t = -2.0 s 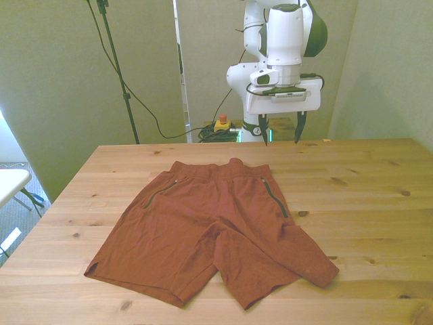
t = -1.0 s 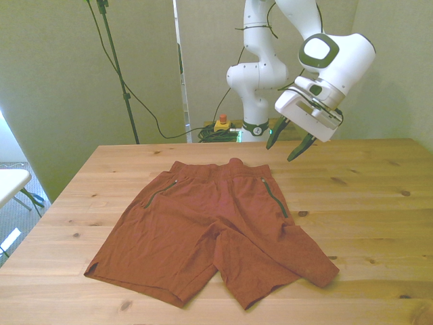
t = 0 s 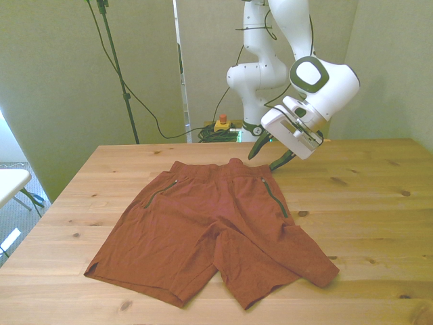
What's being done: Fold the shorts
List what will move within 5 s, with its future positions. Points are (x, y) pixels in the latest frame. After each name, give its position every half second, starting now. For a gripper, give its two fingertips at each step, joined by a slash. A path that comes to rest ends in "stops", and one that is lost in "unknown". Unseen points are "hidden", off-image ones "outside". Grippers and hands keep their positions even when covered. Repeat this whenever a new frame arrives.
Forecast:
rust-orange shorts: (209, 234) (209, 234) (209, 234) (214, 231) (219, 227) (225, 223) (226, 223) (226, 223) (227, 223) (218, 217) (214, 218)
gripper: (252, 157)/(269, 169) (250, 160)/(268, 172) (254, 164)/(268, 173) (258, 169)/(265, 172) (265, 167)/(265, 167) (274, 159)/(274, 159) (274, 146)/(274, 146) (259, 138)/(259, 138) (238, 138)/(238, 138) (217, 134)/(217, 134) (197, 146)/(197, 146)

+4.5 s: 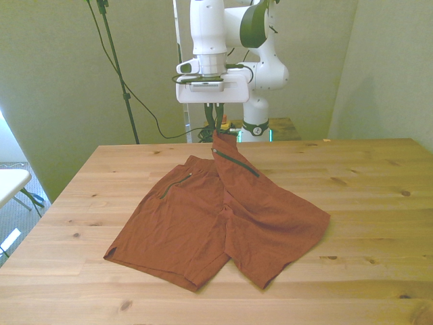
rust-orange shorts: (218, 217) (214, 218) (210, 219) (206, 219) (208, 224) (210, 229) stops
gripper: (217, 134)/(217, 134) (197, 146)/(197, 146) (183, 152)/(190, 153) (174, 159)/(189, 163) (186, 166)/(211, 171) (193, 134)/(221, 140) (208, 115)/(236, 120) (235, 152)/(259, 163) (286, 176)/(300, 184) (298, 190)/(308, 197) (292, 203)/(304, 211)

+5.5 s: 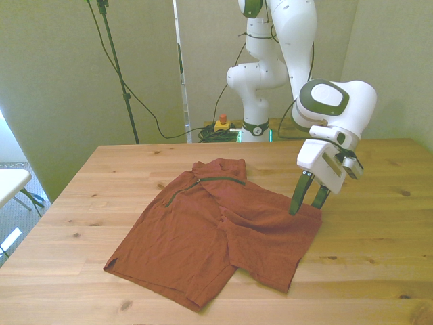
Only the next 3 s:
rust-orange shorts: (212, 232) (212, 232) (211, 233) (204, 235) (190, 238) (184, 238) (177, 236)
gripper: (294, 213)/(308, 221) (294, 217)/(307, 223) (297, 221)/(303, 224) (284, 219)/(284, 219) (214, 198)/(214, 198) (160, 193)/(160, 193) (131, 200)/(131, 200)

